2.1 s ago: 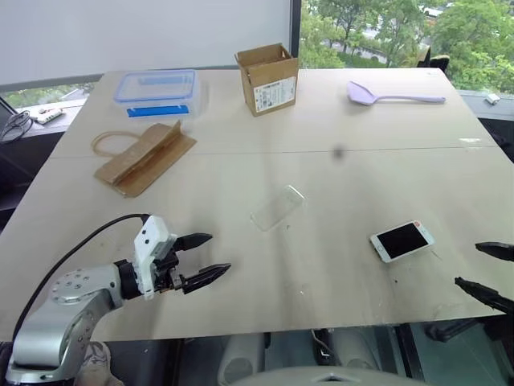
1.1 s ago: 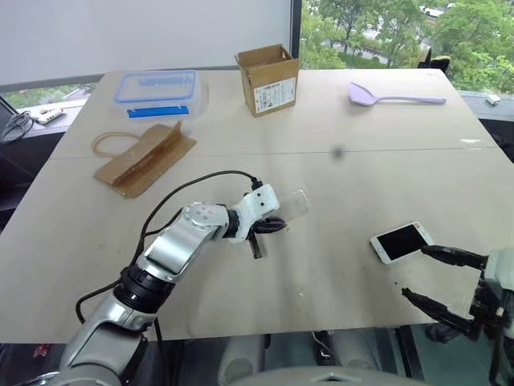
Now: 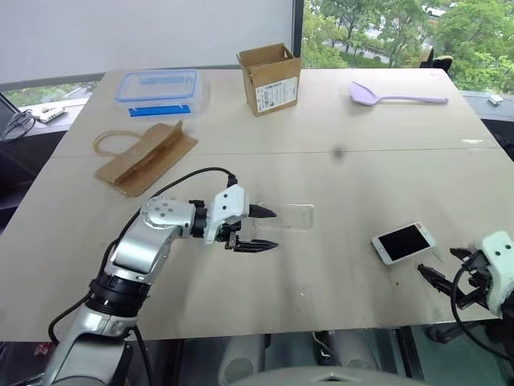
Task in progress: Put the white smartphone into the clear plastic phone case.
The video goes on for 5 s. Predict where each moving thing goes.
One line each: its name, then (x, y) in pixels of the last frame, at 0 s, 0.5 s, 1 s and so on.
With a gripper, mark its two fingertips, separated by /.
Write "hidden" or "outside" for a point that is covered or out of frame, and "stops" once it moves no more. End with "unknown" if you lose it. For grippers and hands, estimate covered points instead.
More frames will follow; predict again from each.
clear plastic phone case: (284, 216) (277, 218) (272, 218) (275, 219) (277, 219) (278, 219) (278, 219) (279, 222) (278, 228) (276, 232) (276, 234)
white smartphone: (404, 243) (396, 239) (389, 236) (389, 240) (386, 240) (349, 231) (312, 223) (289, 220) (284, 224) (284, 228) (283, 232)
left gripper: (277, 216)/(279, 244) (277, 213)/(284, 242) (279, 213)/(288, 241) (274, 209)/(284, 238) (261, 201)/(275, 228) (244, 213)/(258, 240) (228, 225)/(241, 252) (216, 231)/(230, 257) (218, 225)/(230, 252) stops
right gripper: (418, 266)/(450, 250) (391, 242)/(422, 238) (368, 219)/(399, 218) (367, 237)/(395, 228) (372, 245)/(397, 234) (339, 240)/(355, 223) (307, 234)/(313, 213) (286, 233)/(287, 207) (280, 237)/(283, 202) (280, 221)/(283, 201) (284, 217)/(285, 207)

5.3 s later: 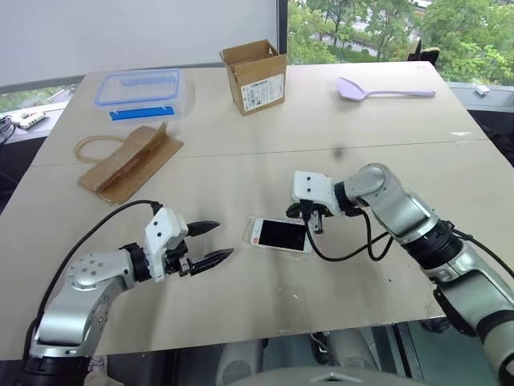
clear plastic phone case: (275, 236) (275, 236) (275, 237) (277, 239) (276, 238) (276, 238) (270, 238) (267, 238) (266, 239) (265, 240) (271, 241)
white smartphone: (282, 235) (282, 235) (282, 236) (284, 238) (284, 237) (278, 237) (270, 236) (267, 237) (266, 237) (265, 238) (271, 239)
left gripper: (220, 224)/(234, 249) (220, 227)/(234, 252) (219, 228)/(234, 254) (229, 221)/(232, 227) (239, 231)/(240, 233) (243, 231)/(244, 234) (238, 233)/(239, 235) (236, 235)/(237, 237) (234, 237)/(235, 240) (233, 240)/(234, 242) (245, 238)/(246, 240)
right gripper: (286, 214)/(287, 211) (265, 223)/(266, 220) (258, 234)/(259, 231) (287, 213)/(288, 210) (311, 240)/(312, 237) (307, 247)/(307, 244) (297, 247)/(297, 244) (295, 246)/(296, 242) (295, 244)/(296, 241) (296, 243)/(296, 240) (298, 240)/(298, 236)

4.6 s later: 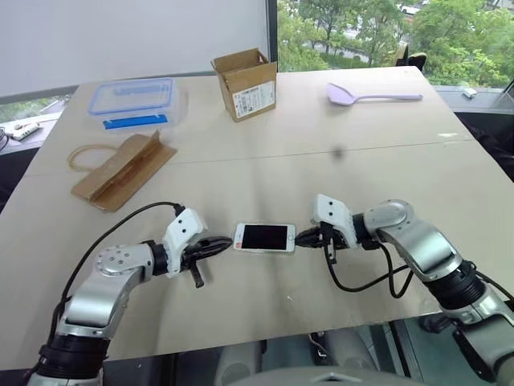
clear plastic phone case: (264, 240) (273, 242) (282, 244) (288, 245) (287, 246) (286, 247) (286, 248) (288, 247) (288, 245) (286, 246) (283, 245)
white smartphone: (264, 237) (273, 240) (283, 242) (289, 244) (288, 245) (287, 246) (287, 247) (289, 246) (289, 244) (286, 244) (283, 244)
left gripper: (232, 240)/(233, 242) (248, 237)/(249, 240) (266, 235)/(267, 238) (278, 234)/(279, 237) (278, 236)/(278, 239) (278, 238)/(278, 241) (274, 237)/(275, 240) (260, 230)/(261, 233) (255, 238)/(256, 240) stops
right gripper: (294, 242)/(295, 239) (299, 239)/(300, 236) (305, 237)/(306, 234) (307, 235)/(307, 232) (301, 239)/(301, 236) (296, 242)/(296, 239) (295, 245)/(295, 241) (311, 244)/(311, 241) (332, 251)/(332, 249) (316, 250)/(316, 247) (312, 246)/(312, 243)

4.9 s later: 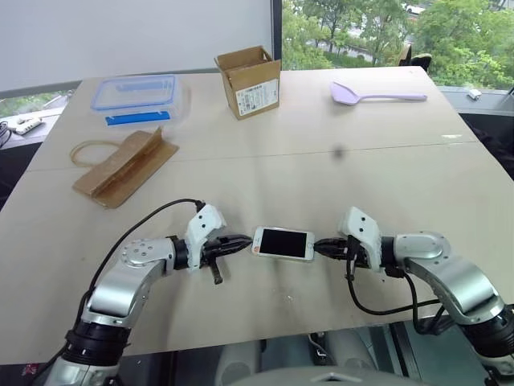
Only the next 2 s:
left gripper: (251, 239)/(252, 241) (275, 240)/(275, 242) (276, 240)/(277, 244) stops
right gripper: (313, 248)/(313, 244) (306, 240)/(306, 237) (301, 248)/(301, 244) (296, 250)/(296, 247) (291, 253)/(291, 249)

